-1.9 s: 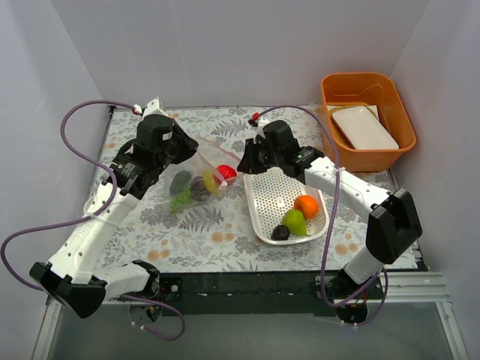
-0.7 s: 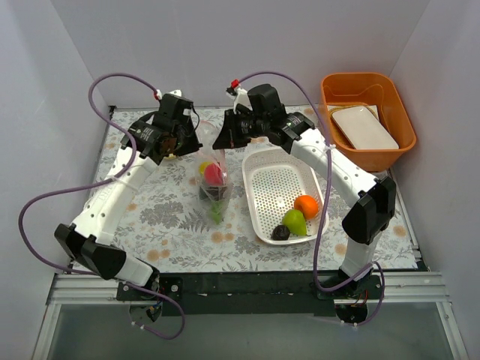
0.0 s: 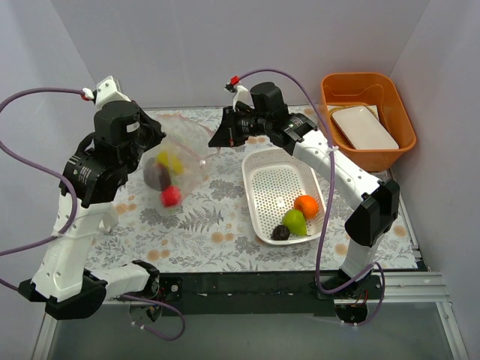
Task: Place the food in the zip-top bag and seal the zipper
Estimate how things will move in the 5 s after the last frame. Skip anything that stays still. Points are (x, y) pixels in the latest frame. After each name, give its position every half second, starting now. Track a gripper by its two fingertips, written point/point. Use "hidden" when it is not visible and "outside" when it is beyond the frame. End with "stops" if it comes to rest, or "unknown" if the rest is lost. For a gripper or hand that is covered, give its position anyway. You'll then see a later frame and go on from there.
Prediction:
clear zip-top bag: (177, 160) (196, 187) (201, 186) (201, 186) (201, 187) (200, 188) (202, 194) stops
orange: (306, 206) (306, 206) (306, 206) (306, 206) (306, 206) (306, 206) (306, 207) (299, 202) (297, 196) (298, 191) (299, 189)
red apple: (170, 196) (189, 206) (190, 206) (190, 206) (189, 207) (189, 208) stops
yellow fruit: (170, 161) (196, 186) (197, 185) (197, 185) (196, 185) (196, 186) (199, 189) stops
dark purple fruit: (160, 175) (179, 181) (181, 182) (183, 182) (181, 182) stops
dark green avocado: (152, 174) (172, 184) (173, 184) (174, 184) hidden hidden hidden hidden hidden hidden hidden
robot's left gripper: (158, 123)/(159, 122) (194, 158)/(196, 158) (213, 155)/(214, 155) (216, 157)/(218, 157) (213, 156)/(215, 156) (210, 160)/(211, 160) (213, 172)/(214, 172) stops
robot's right gripper: (209, 144)/(209, 144) (233, 190)/(233, 190) (250, 170)/(270, 167) (279, 196)/(303, 197) (284, 205)/(308, 206) (290, 200)/(316, 200) (292, 201)/(315, 200) (294, 202)/(312, 201) (286, 203)/(304, 202) (282, 191)/(303, 189) (280, 190)/(300, 184)

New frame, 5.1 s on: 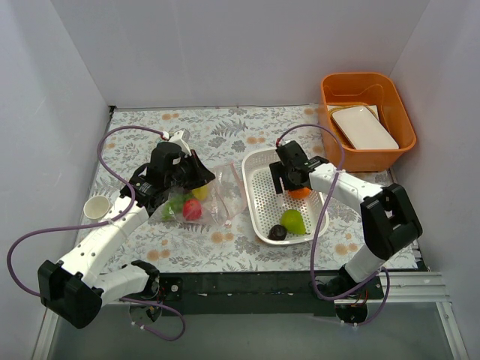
clear zip-top bag: (203, 195) (203, 195) (203, 195) (203, 195) (202, 195) (196, 192) stops
orange: (299, 188) (293, 188) (290, 180) (280, 173) (247, 180) (226, 196) (212, 197) (201, 202) (202, 202) (206, 200) (207, 200)
green pear: (293, 221) (293, 221) (293, 221) (293, 221) (293, 221) (293, 221) (293, 221) (293, 221) (295, 223) (299, 220) (295, 211)
robot's left gripper: (213, 176)/(214, 175) (213, 177)/(214, 176) (213, 177)/(214, 176) (213, 177)/(214, 176) (214, 177)/(215, 177) (214, 169)/(215, 169) (201, 167)/(203, 166) (198, 168)/(199, 167) (201, 170)/(202, 170) stops
robot's right gripper: (281, 189)/(300, 184) (284, 194)/(302, 188) (284, 193)/(300, 187) (268, 175)/(285, 172) (234, 193)/(248, 186) (212, 205)/(226, 198) (202, 196)/(222, 187) (238, 182)/(262, 176) (272, 219)/(297, 216) (284, 222)/(307, 221) (283, 211)/(301, 212)

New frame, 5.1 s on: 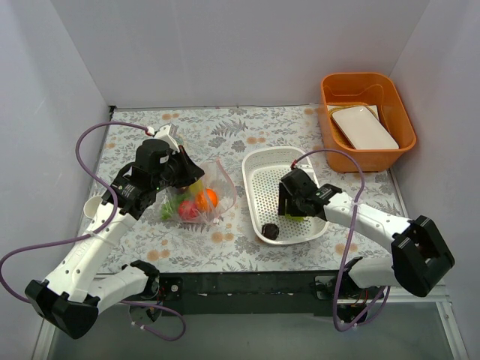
green pear: (295, 210) (290, 209) (289, 209) (288, 210) (286, 210) (287, 210) (288, 209) (276, 197) (255, 190) (229, 189) (221, 194)
robot's right gripper: (281, 211)/(300, 211) (277, 208)/(300, 205) (276, 209)/(295, 204) (274, 208)/(293, 204) (271, 210)/(292, 204) (275, 213)/(295, 205) (275, 212)/(292, 206) (266, 201)/(284, 196) (247, 194)/(262, 189) (220, 194)/(234, 187) (210, 192)/(223, 186)

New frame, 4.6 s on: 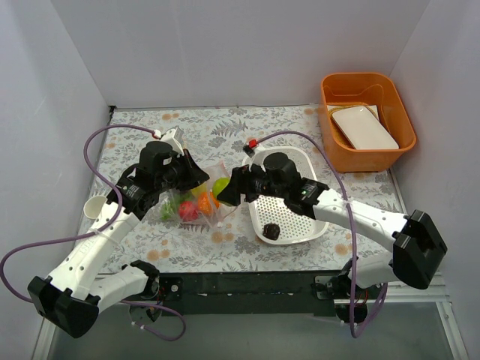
green pear: (223, 190) (220, 195) (211, 198) (205, 205) (198, 213) stops
small dark wrinkled fruit: (271, 231) (271, 231) (271, 231) (271, 231) (271, 231) (273, 230) (279, 221) (281, 210) (283, 207) stops
robot's left gripper: (207, 176)/(209, 176) (207, 176)/(208, 175) (203, 172)/(204, 171) (197, 170)/(198, 170) (202, 175)/(203, 175) stops
robot's right gripper: (218, 196)/(231, 189) (208, 190)/(223, 183) (216, 181)/(235, 172) (253, 204)/(276, 198) (264, 224)/(287, 221) (268, 228)/(280, 227) (276, 216)/(286, 215) (269, 198)/(287, 197) (272, 199)/(293, 198) (274, 207)/(294, 206) (276, 208)/(290, 207)

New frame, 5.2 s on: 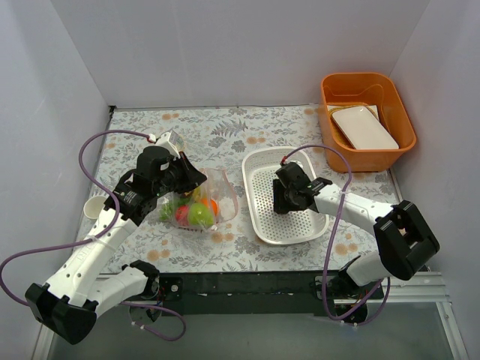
small dark wrinkled fruit: (282, 205) (278, 199) (253, 195) (231, 195) (221, 201) stops
robot's left gripper: (205, 177)/(206, 176) (207, 175)/(208, 175) (209, 174)/(210, 174) (210, 176)/(212, 175) (209, 176)/(210, 176) (208, 175)/(209, 175) (208, 175)/(209, 175) (207, 175)/(208, 175) (212, 181)/(213, 181) (222, 184)/(223, 184) (224, 193)/(232, 191)
robot's right gripper: (275, 207)/(288, 207) (272, 200)/(285, 200) (258, 192)/(270, 189) (221, 201)/(232, 196) (210, 194)/(226, 186) (222, 191)/(242, 183) (238, 199)/(252, 195) (238, 207)/(238, 206) (234, 199)/(234, 199) stops

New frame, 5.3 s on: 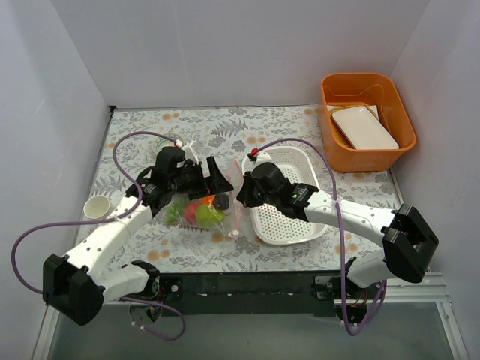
orange: (209, 199) (211, 198) (213, 197) (213, 197) (215, 196) (215, 196) (216, 197) stops
green pear: (209, 216) (212, 215) (215, 214) stops
small dark wrinkled fruit: (221, 202) (224, 200) (226, 200) (226, 199) (227, 199) (228, 199) (229, 199) stops
robot's left gripper: (214, 192)/(233, 187) (205, 214)/(220, 203) (208, 230)/(216, 215) (220, 241)/(232, 228) (226, 231)/(236, 220) (231, 227)/(236, 221) (234, 223)/(236, 222) (235, 222)/(235, 222) (233, 222)/(235, 220) (230, 223)/(237, 214) (222, 222)/(230, 211)

